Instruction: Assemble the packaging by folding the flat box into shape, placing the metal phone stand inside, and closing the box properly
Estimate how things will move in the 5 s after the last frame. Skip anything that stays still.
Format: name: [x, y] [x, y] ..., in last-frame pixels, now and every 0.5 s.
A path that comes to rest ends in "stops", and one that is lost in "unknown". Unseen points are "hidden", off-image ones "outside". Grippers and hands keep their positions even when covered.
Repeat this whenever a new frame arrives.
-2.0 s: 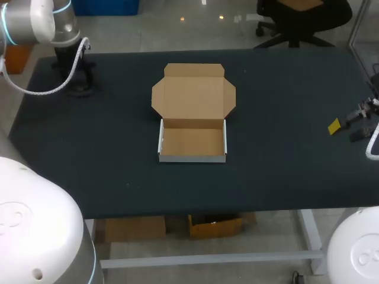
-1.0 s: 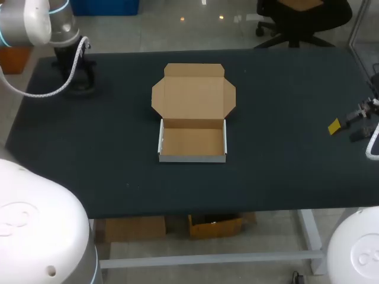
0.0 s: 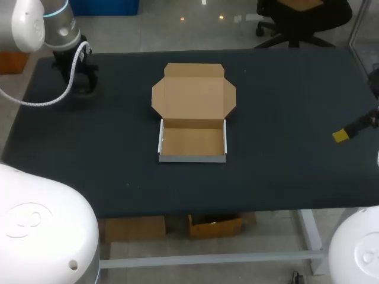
dark metal phone stand: [81, 83] [83, 83] [88, 87] [95, 92] [97, 94] [106, 96] [128, 102] [150, 110] [166, 118] [178, 126] [189, 134]
robot's left gripper: [83, 84] [85, 83] [91, 86] [97, 90] [98, 92] [107, 94] [130, 100] [152, 106] [171, 116] [181, 124] [188, 132]
robot's right gripper: [347, 131] [340, 126] [331, 137] [331, 145] [327, 145] stops

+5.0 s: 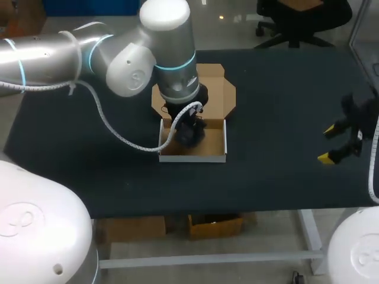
dark metal phone stand: [189, 134] [193, 137] [192, 138] [192, 141] stops
robot's left gripper: [188, 132] [192, 135] [191, 135] [193, 135] [193, 134] [193, 135] [193, 135] [194, 136] [196, 138] [193, 145] [197, 152]

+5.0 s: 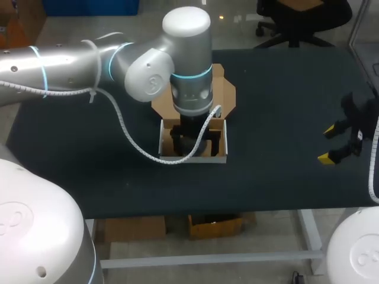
cardboard box: [193, 113] [195, 118] [194, 127] [195, 134] [195, 136] stops
dark metal phone stand: [193, 143] [194, 150] [195, 159] [196, 165] stops
robot's left gripper: [197, 152] [198, 159] [200, 170] [204, 177] [204, 181] [204, 175] [197, 163] [174, 146] [156, 136] [150, 137] [146, 130]

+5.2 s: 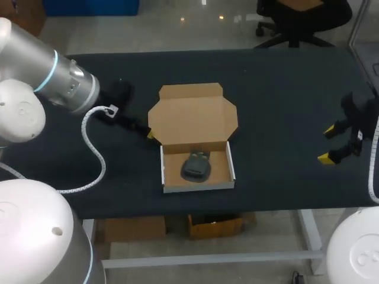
robot's left gripper: [141, 127] [134, 122] [138, 120] [147, 119] [155, 120] [159, 120] [163, 121] [164, 122] stops
robot's right gripper: [327, 145] [327, 145] [327, 145] [327, 145] [327, 145] [327, 144] [325, 141] [323, 139] [322, 139] stops

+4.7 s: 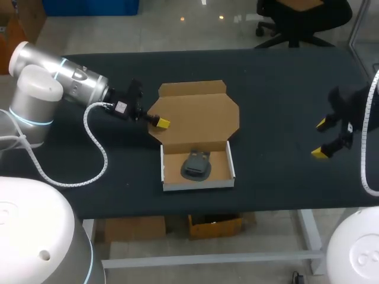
cardboard box: [195, 135] [195, 136] [195, 136] [195, 136] [196, 137] [196, 139] [197, 140] stops
robot's right gripper: [320, 139] [319, 139] [318, 129] [303, 103] [294, 94] [290, 90] [288, 88] [287, 86] [286, 85] [272, 83] [259, 79]

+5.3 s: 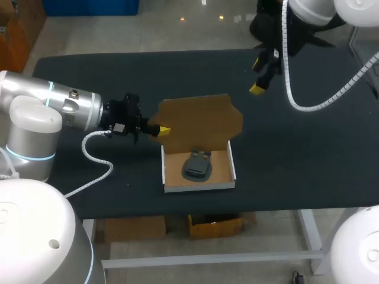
robot's right gripper: [257, 77] [252, 72] [232, 61] [214, 60] [206, 68] [199, 81] [196, 86] [196, 88] [196, 92] [197, 96] [196, 100]

